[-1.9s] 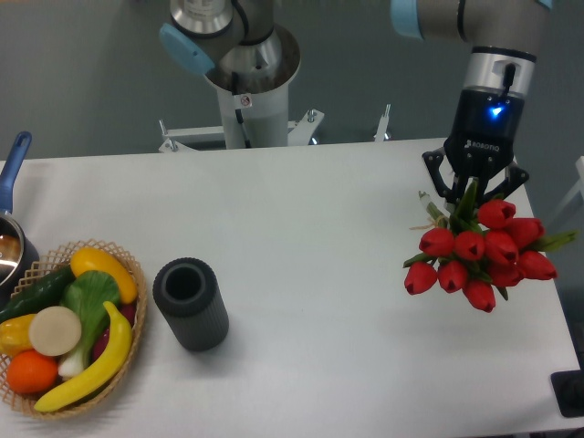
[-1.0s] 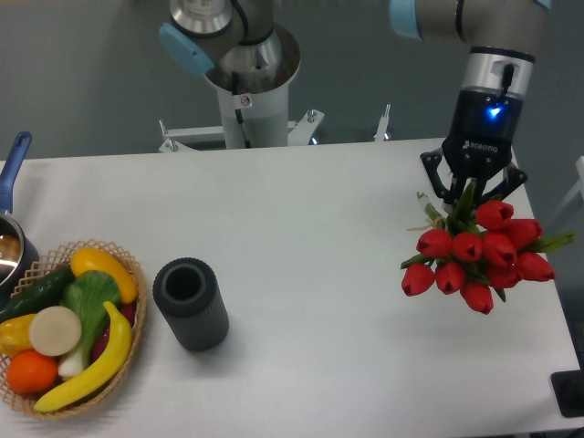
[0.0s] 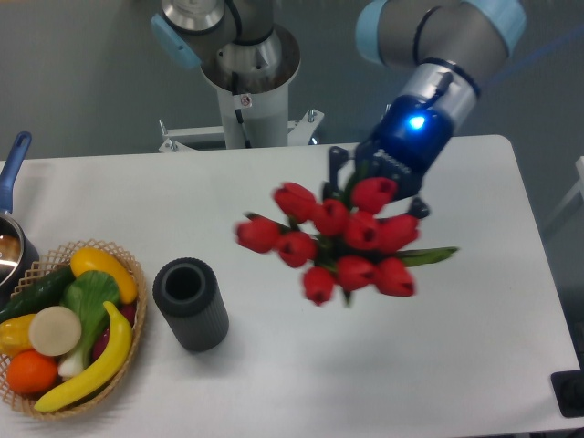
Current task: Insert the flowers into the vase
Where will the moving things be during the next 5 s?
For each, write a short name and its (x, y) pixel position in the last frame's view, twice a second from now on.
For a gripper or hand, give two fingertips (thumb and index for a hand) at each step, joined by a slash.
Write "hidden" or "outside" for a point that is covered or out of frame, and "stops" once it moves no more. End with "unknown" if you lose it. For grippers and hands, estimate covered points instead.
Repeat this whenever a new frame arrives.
red tulip bouquet: (336, 241) (242, 210) (176, 201) (170, 216) (164, 226) (160, 228) (156, 231) (155, 238) (159, 249) (162, 258) (171, 262)
gripper: (338, 252)/(328, 245) (243, 234)/(235, 225) (187, 236)/(181, 227) (183, 247)/(178, 238) (181, 260)/(175, 251) (169, 258)/(164, 250) (166, 260)/(161, 251) (167, 264)/(162, 256) (171, 273)/(167, 264) (173, 275)/(168, 267) (181, 277)/(176, 269)

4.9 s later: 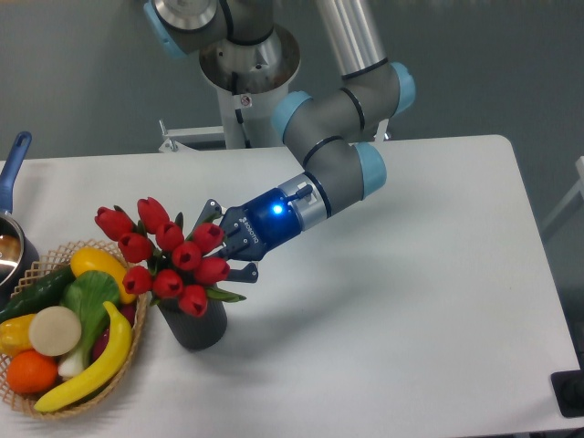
red tulip bouquet: (170, 261) (176, 266) (177, 266) (178, 266) (178, 266) (179, 267) (179, 269) (178, 273) stops
gripper: (179, 277)/(175, 269) (187, 286)/(182, 277) (187, 285)/(182, 277) (186, 282)/(182, 274) (186, 283)/(181, 274) (188, 286)/(181, 273) (195, 292)/(178, 264) (201, 294)/(178, 256) (213, 294)/(183, 244) (261, 275)/(223, 232) (363, 246)/(316, 218)

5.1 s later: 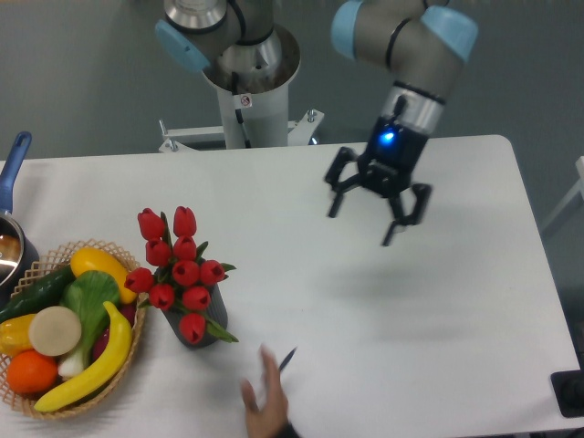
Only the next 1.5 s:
red tulip bouquet: (180, 276) (174, 273) (168, 300) (168, 314)
dark gray ribbed vase: (191, 302) (189, 292) (186, 318) (186, 331)
human hand: (245, 383)/(265, 348) (186, 338)/(245, 290) (181, 360)/(224, 311) (182, 376)/(224, 323)
gripper: (386, 243)/(337, 217) (474, 205)/(418, 190) (480, 156)/(423, 141) (489, 95)/(438, 72)

